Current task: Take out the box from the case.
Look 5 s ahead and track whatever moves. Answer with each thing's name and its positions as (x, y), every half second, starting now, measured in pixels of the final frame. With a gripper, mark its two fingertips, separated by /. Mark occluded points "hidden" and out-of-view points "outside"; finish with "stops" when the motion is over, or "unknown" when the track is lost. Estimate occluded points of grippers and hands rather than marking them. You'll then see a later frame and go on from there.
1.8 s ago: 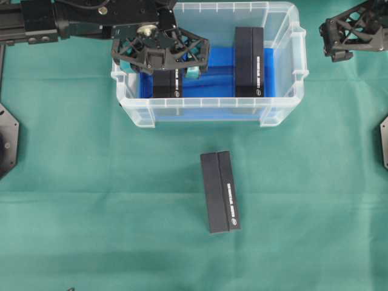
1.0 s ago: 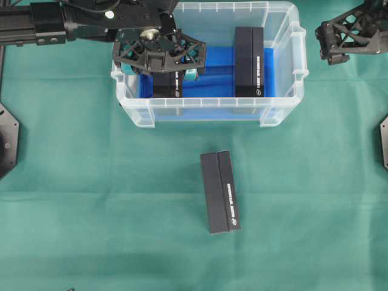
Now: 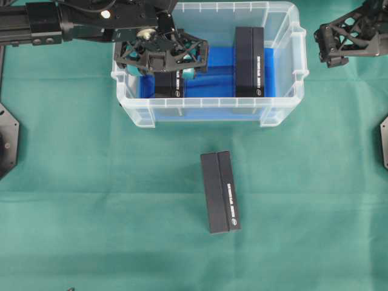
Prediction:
black box: (169, 69) (163, 59) (156, 52) (151, 47) (147, 43) (147, 43) (147, 43) (147, 43) (148, 75) (146, 140) (146, 173)
robot's left gripper: (161, 70)/(187, 71) (148, 66)/(176, 68) (141, 35)/(174, 37) (131, 23)/(167, 24) (130, 23)/(166, 24) (130, 23)/(166, 24) (130, 22)/(166, 23) (130, 21)/(166, 22) (134, 44)/(169, 46) (132, 133)/(169, 136) (124, 168)/(161, 169)

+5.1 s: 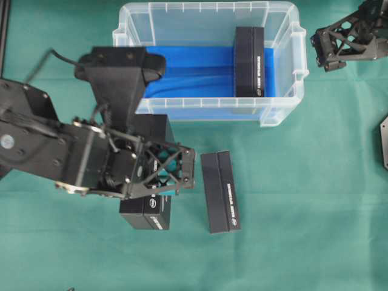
black box: (147, 172) (147, 181) (147, 187) (149, 189) (150, 190) stops
robot's left gripper: (129, 168)/(164, 170) (127, 179)/(158, 179) (131, 186)/(158, 187) (135, 189)/(162, 190) (126, 192)/(169, 194) (127, 192)/(171, 193) (107, 182)/(160, 181) (98, 178)/(151, 177) (55, 172)/(108, 174) (30, 164)/(82, 167) (25, 105)/(77, 107)

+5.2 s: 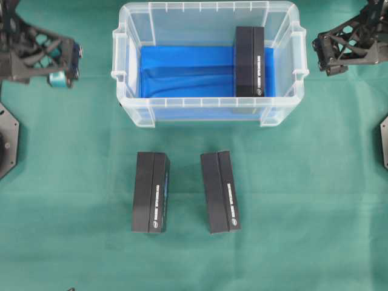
robot's left gripper: (22, 75)/(74, 78) (19, 54)/(70, 57) (22, 55)/(73, 57) (23, 55)/(73, 58) (29, 54)/(79, 56) (35, 51)/(83, 56) stops
robot's right gripper: (324, 57)/(370, 52) (324, 57)/(371, 51) (326, 51)/(373, 48) (321, 49)/(368, 48) (272, 46)/(318, 45) (230, 47)/(276, 46) stops

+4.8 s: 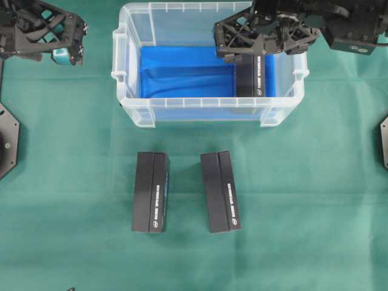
black box: (249, 68) (249, 68) (249, 68) (249, 68) (251, 68) (253, 66) (260, 59) (273, 46) (276, 41) (279, 36) (281, 35)
robot's left gripper: (35, 51)/(83, 56) (36, 52)/(84, 56) (36, 52)/(85, 57) (37, 55)/(85, 60) (37, 56)/(86, 61) (37, 56)/(85, 61) (36, 56)/(85, 61) (37, 56)/(85, 62) (37, 58)/(85, 64) stops
robot's right gripper: (232, 48)/(277, 47) (232, 49)/(275, 49) (228, 58)/(269, 58) (226, 62)/(267, 62) (233, 61)/(263, 61) (238, 62)/(267, 62) (243, 49)/(275, 48) (258, 25)/(294, 26) (263, 13)/(302, 14) stops

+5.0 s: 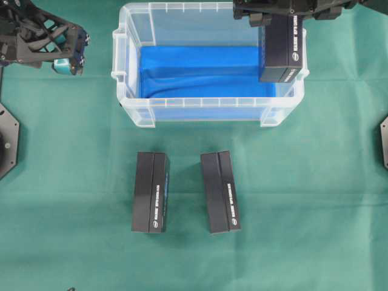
black box: (281, 35) (281, 44) (283, 68) (286, 125) (291, 174) (289, 187) (277, 187) (272, 190) (271, 192) (273, 191) (275, 190)
robot's left gripper: (35, 58)/(83, 64) (35, 58)/(83, 65) (29, 60)/(77, 67) stops
robot's right gripper: (264, 11)/(303, 12) (264, 12)/(303, 13) (261, 52)/(301, 50) (265, 112)/(307, 110) (279, 172)/(322, 173) (273, 175)/(314, 176) (262, 178)/(296, 179) (258, 181)/(290, 183) (257, 185)/(288, 186) (256, 183)/(300, 185) (256, 182)/(300, 185)

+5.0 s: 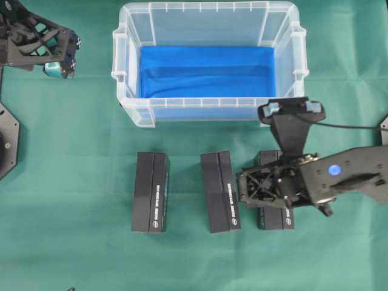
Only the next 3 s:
robot's right gripper: (256, 182)/(300, 184) (266, 161)/(316, 165) (270, 163)/(321, 166) (331, 161)/(383, 166) (342, 158)/outside (337, 119)/(387, 120) (338, 65)/(387, 66)

